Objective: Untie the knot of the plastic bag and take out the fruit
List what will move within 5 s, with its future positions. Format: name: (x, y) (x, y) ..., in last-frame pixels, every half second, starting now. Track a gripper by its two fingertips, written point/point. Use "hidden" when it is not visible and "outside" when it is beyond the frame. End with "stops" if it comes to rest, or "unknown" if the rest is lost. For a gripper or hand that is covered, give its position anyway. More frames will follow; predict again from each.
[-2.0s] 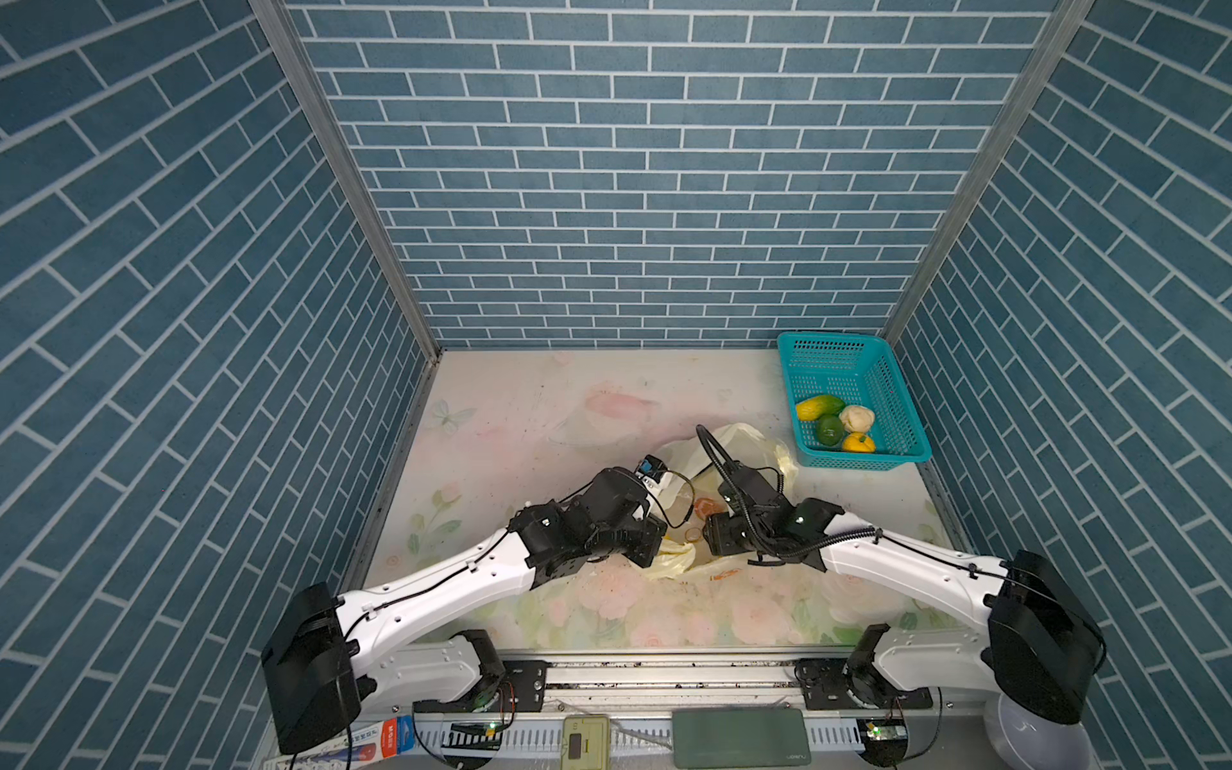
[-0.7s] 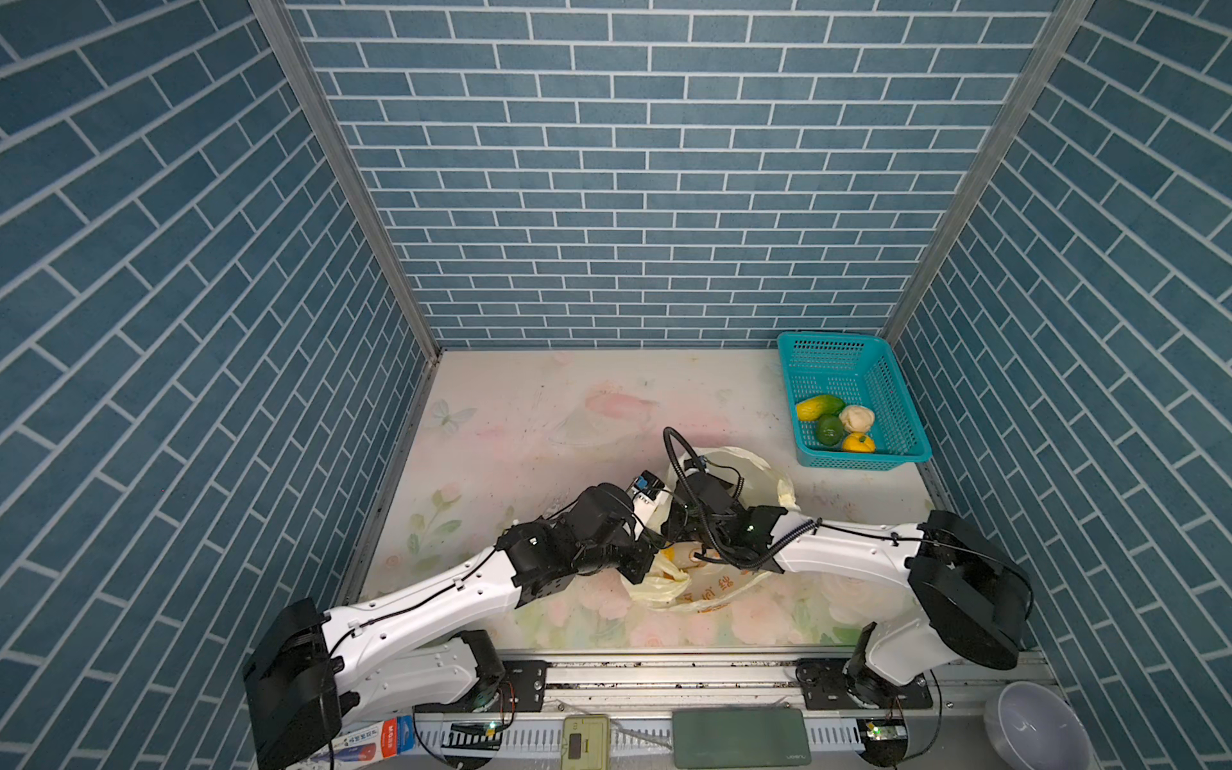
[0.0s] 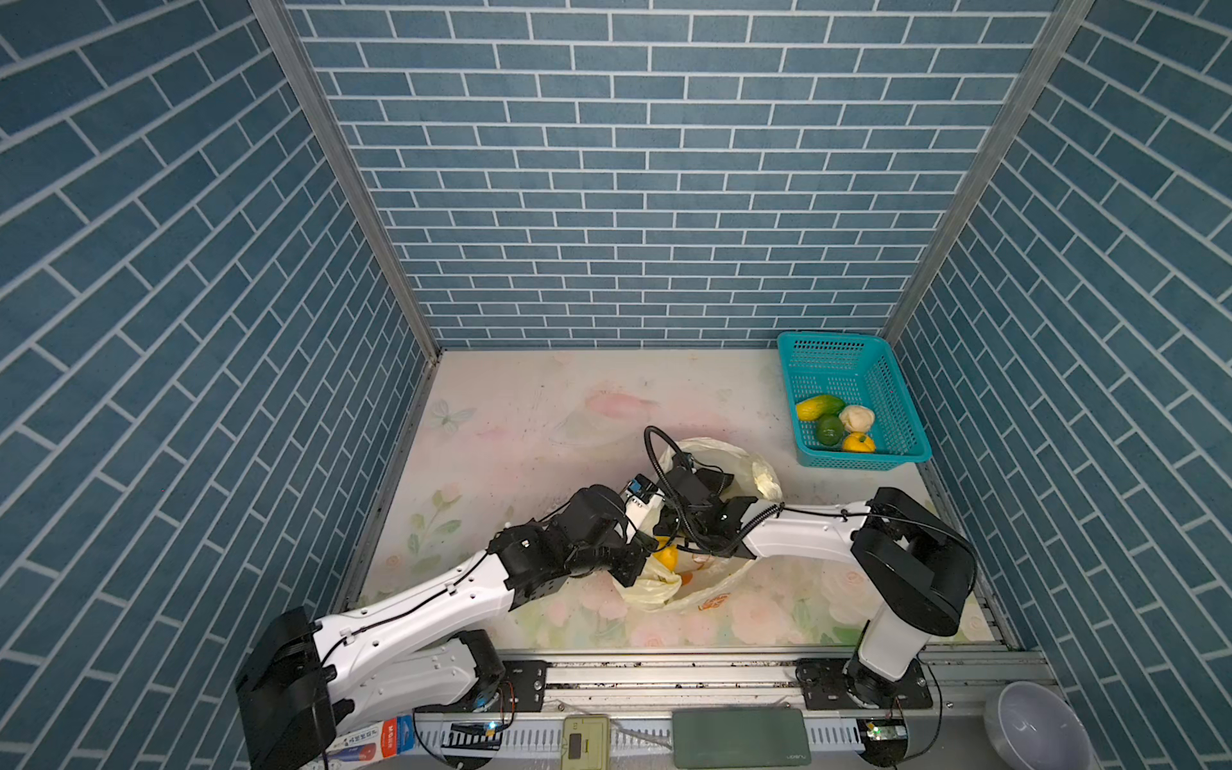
pale yellow plastic bag: (699, 522) (701, 524) (706, 524) (722, 522) (728, 533) (744, 536) (746, 540) (737, 544) stops
large yellow lemon: hidden (680, 524) (701, 531) (714, 472) (697, 466) (733, 409) (769, 397) (805, 414) (816, 431) hidden (816, 433)
small orange-yellow fruit: (666, 556) (666, 560) (664, 554) (682, 541) (685, 539) (683, 538) (674, 536) (663, 534) stops
round dark purple fruit: hidden hidden (678, 481) (716, 509) (733, 524) (733, 524) (726, 525) (715, 527) (712, 527) (712, 527) hidden
dark avocado: (714, 479) hidden (706, 481) hidden (772, 518) (773, 519) (767, 522) (755, 525) (753, 526) (753, 526) hidden
robot's left gripper: (657, 546)/(658, 546) (654, 551)/(655, 552) (655, 541)/(656, 541) (655, 540)/(656, 541) (659, 532)/(660, 533) (658, 529)/(659, 530) (639, 520)/(640, 520) (620, 521)/(621, 521) stops
robot's right gripper: (642, 510)/(668, 513) (660, 496)/(685, 500) (688, 509)/(714, 513) (708, 437)/(733, 445) (686, 447)/(707, 456) (703, 402)/(724, 413) (796, 351)/(816, 367) (804, 389)/(827, 405) (810, 383)/(842, 402) (736, 375)/(770, 382) (671, 484)/(705, 478)

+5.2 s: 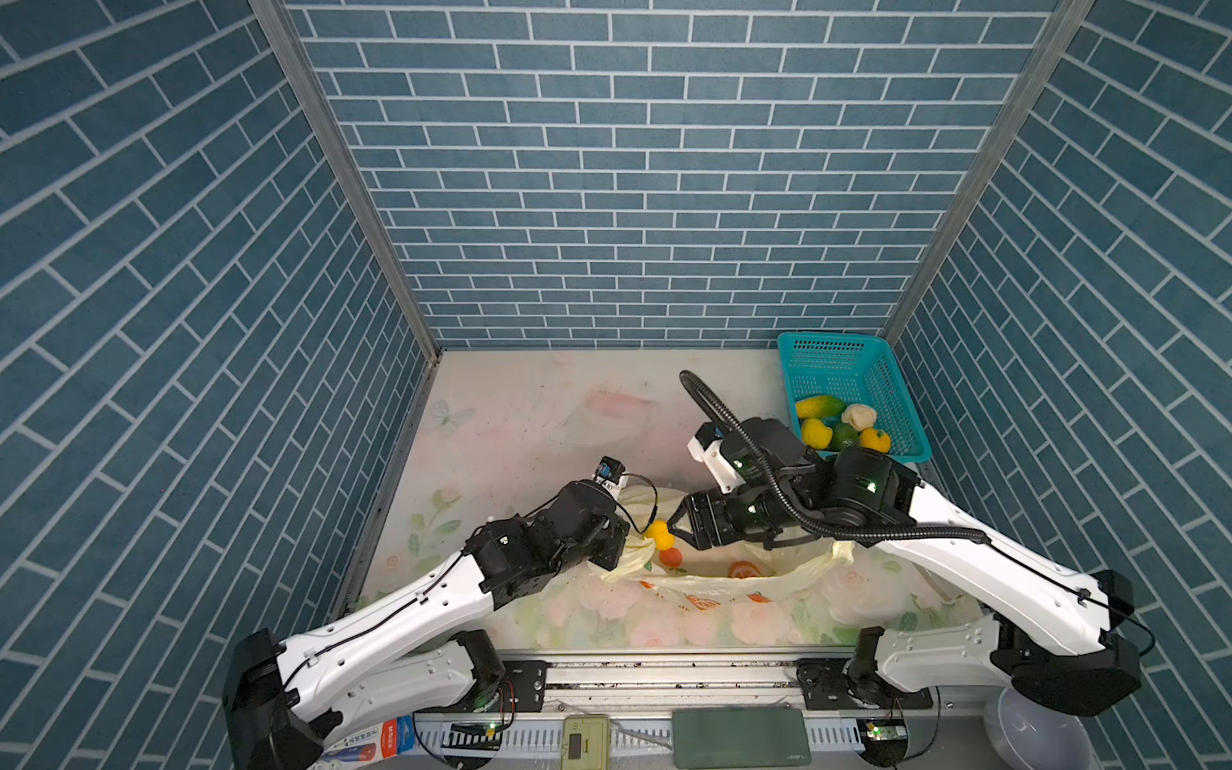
pale yellow plastic bag: (733, 545) (724, 547) (720, 527) (720, 530) (720, 533) (715, 538) (700, 539) (695, 535) (693, 529) (697, 527) (694, 519)
round dark purple fruit: hidden (708, 529) (703, 510) (703, 507) (703, 503) hidden hidden hidden hidden hidden (695, 493)
robot's right gripper: (671, 524)/(706, 516) (704, 560)/(740, 553) (714, 488)/(748, 483) (689, 519)/(723, 507) (706, 570)/(741, 555) (706, 582)/(742, 568) (652, 548)/(688, 536) (644, 503)/(677, 502) (642, 508)/(667, 509) (647, 503)/(668, 504) (669, 530)/(691, 529)

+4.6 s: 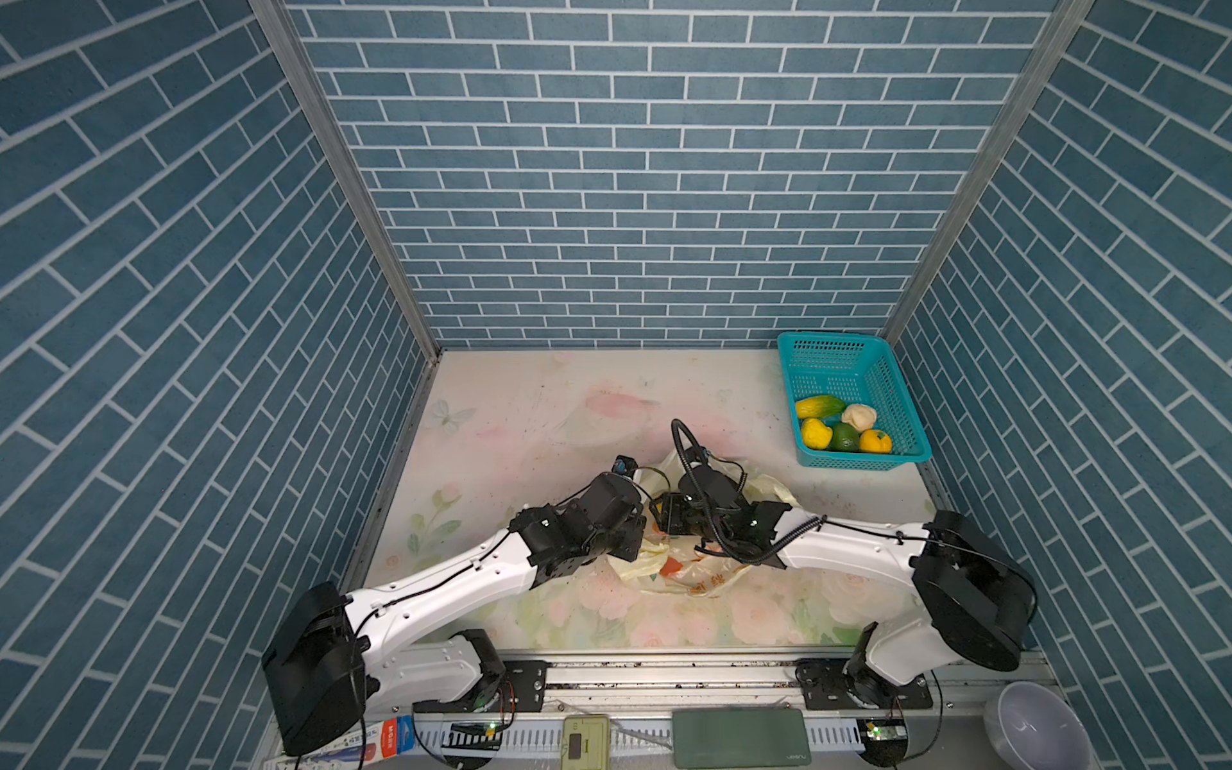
pale yellow plastic bag: (697, 526) (693, 518) (698, 521) (719, 523) (733, 522) (733, 522) (733, 522) (732, 522) (728, 522) stops
small orange-yellow fruit: (662, 512) (689, 531) (737, 447) hidden hidden (828, 418) (828, 418) hidden (828, 418) stops
robot's left gripper: (634, 524)/(636, 524) (634, 517)/(635, 518) (634, 515)/(636, 516) (648, 512)/(649, 513) (660, 515)/(661, 516) stops
robot's right gripper: (652, 505)/(672, 507) (676, 529)/(698, 527) (709, 447)/(732, 450) (794, 393)/(815, 404) (811, 412)/(830, 423) (817, 403)/(849, 420) (818, 389)/(854, 406) (738, 432)/(774, 438) (701, 513)/(737, 511) (690, 545)/(720, 538) (692, 496)/(721, 497)

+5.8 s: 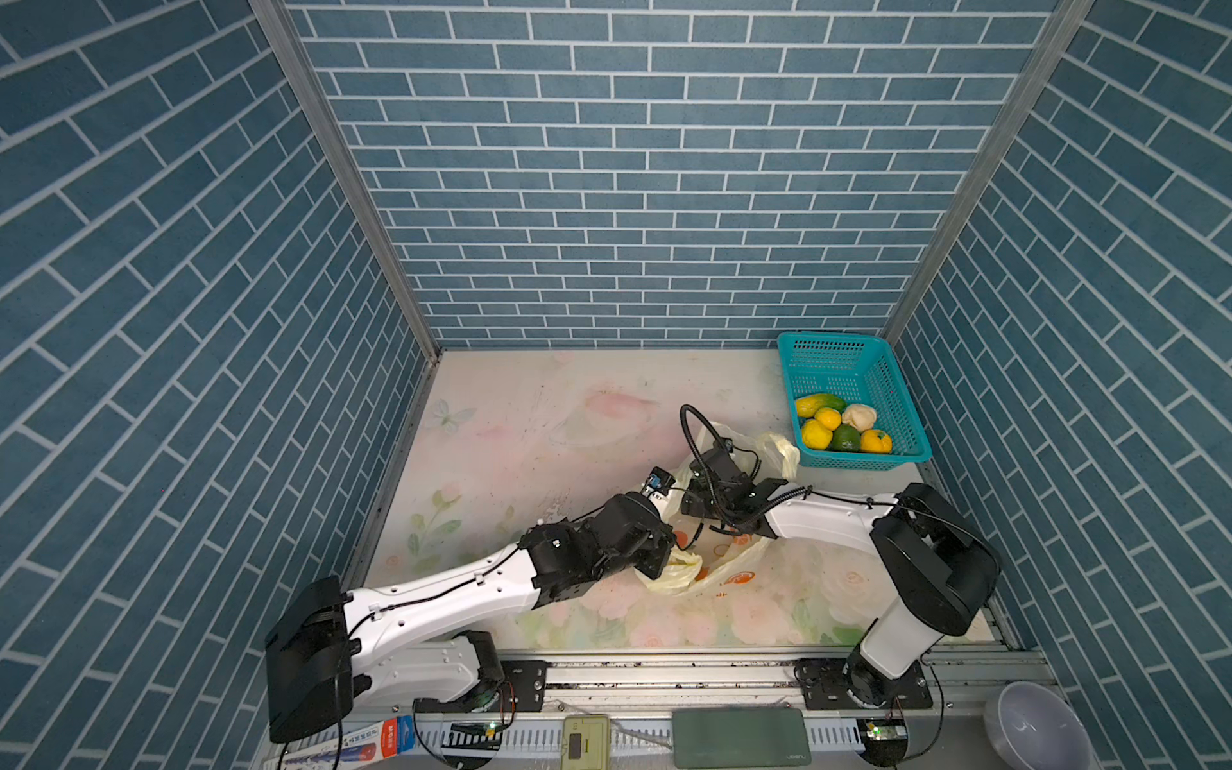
round dark purple fruit: (695, 499) (692, 501) (689, 502) (697, 506) (739, 418) (813, 372) (816, 374) (805, 380) stops
robot's right gripper: (684, 494)/(719, 499) (688, 492)/(712, 496) (674, 495)/(698, 498) (685, 503)/(711, 504) (726, 414)/(752, 421) (800, 367)/(821, 381) (807, 360)/(825, 372) (799, 367)/(825, 384) (808, 353)/(838, 372) (754, 393)/(792, 404) (716, 483)/(752, 485)

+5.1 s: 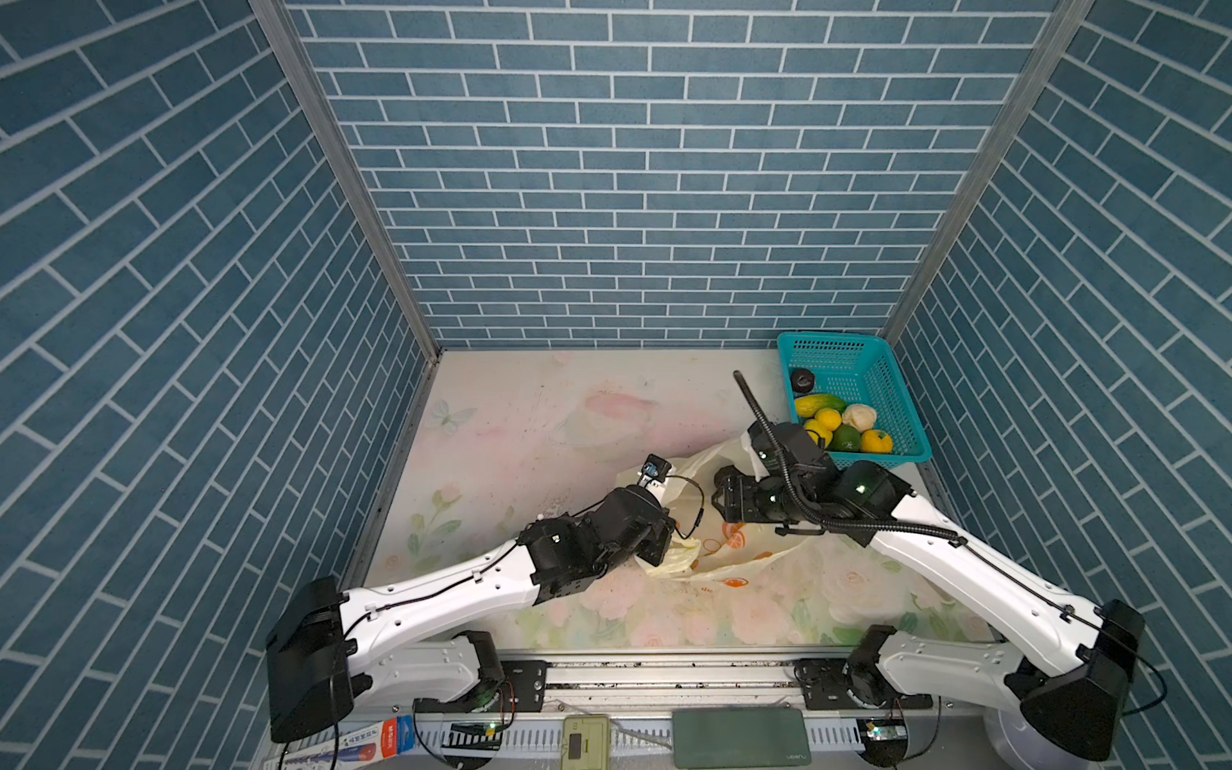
dark avocado: (730, 479) hidden hidden (732, 475) hidden hidden (730, 477) (716, 494) (717, 493) (736, 463) (782, 422)
robot's left gripper: (667, 512)/(668, 513) (672, 508)/(673, 509) (670, 520)/(671, 521) (680, 534)/(681, 535) (687, 533)/(688, 534) (688, 533)/(689, 534) (686, 531)/(686, 532) (677, 515)/(679, 516) (670, 506)/(671, 506) (667, 507)/(668, 507) (648, 506)/(649, 507)
robot's right gripper: (713, 500)/(749, 501) (694, 524)/(727, 523) (711, 485)/(742, 491) (726, 463)/(761, 477) (728, 458)/(759, 476) (733, 462)/(754, 475) (711, 458)/(733, 469) (695, 490)/(719, 495) (703, 496)/(728, 499) (698, 475)/(724, 478) (747, 399)/(772, 407)

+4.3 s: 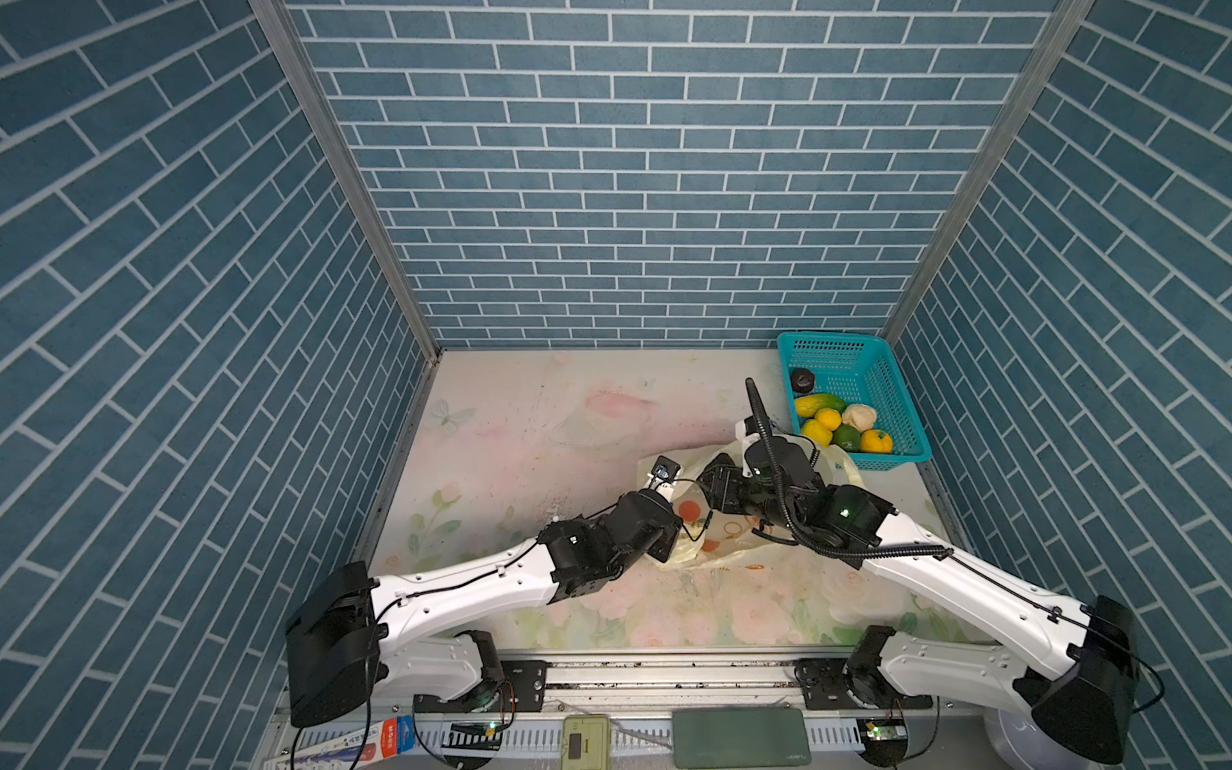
pale yellow plastic bag: (741, 501) (736, 501) (732, 502) (729, 502) (725, 502) (715, 494) (688, 459) (688, 409) stops
dark avocado: (718, 479) (764, 438) (809, 398) (838, 382) (853, 385) stops
robot's left gripper: (670, 506)/(671, 506) (657, 507)/(658, 507) (638, 507)/(639, 507) (629, 505)/(631, 505) (626, 506)/(628, 506) (621, 494)/(622, 495) (602, 448)/(603, 448) (607, 400)/(608, 400) (594, 404)/(630, 410) (565, 440)/(609, 452) (495, 457)/(546, 463)
robot's right gripper: (699, 478)/(724, 480) (715, 424)/(741, 428) (792, 376)/(815, 388) (821, 377)/(840, 391) (830, 365)/(854, 384) (827, 372)/(854, 391) (795, 428)/(825, 444) (803, 467)/(835, 486) (798, 473)/(830, 491) (785, 468)/(831, 476) (817, 458)/(864, 467)

